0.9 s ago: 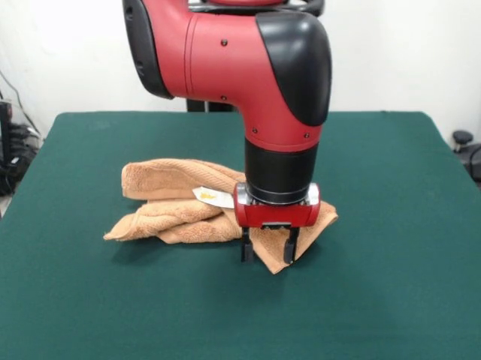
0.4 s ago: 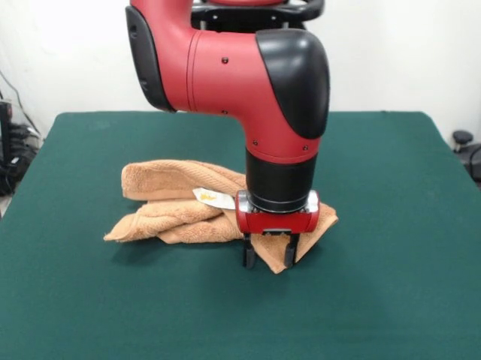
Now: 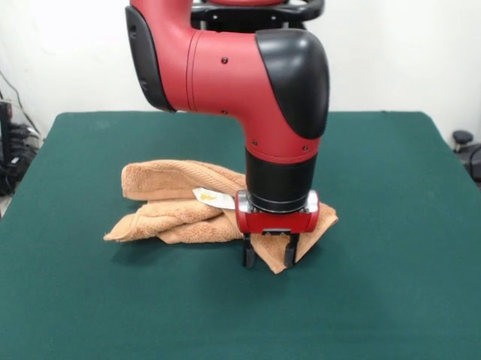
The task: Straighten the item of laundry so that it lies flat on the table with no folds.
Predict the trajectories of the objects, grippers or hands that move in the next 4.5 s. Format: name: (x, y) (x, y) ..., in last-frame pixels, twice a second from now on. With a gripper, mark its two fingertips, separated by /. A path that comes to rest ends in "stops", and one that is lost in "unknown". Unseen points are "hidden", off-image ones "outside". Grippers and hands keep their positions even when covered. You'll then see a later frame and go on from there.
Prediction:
orange towel: (221, 208) (221, 208) (221, 208) (221, 208) (220, 207) (220, 207) (220, 206) (220, 205) (221, 205) (233, 210)
gripper: (287, 264)/(256, 264) (286, 264)/(256, 263) (286, 264)/(256, 263) (283, 264)/(260, 263) (270, 263)/(270, 263) (271, 263)/(271, 263) (271, 259)/(271, 259) (271, 238)/(271, 238) (271, 211)/(271, 211) (273, 169)/(273, 169)

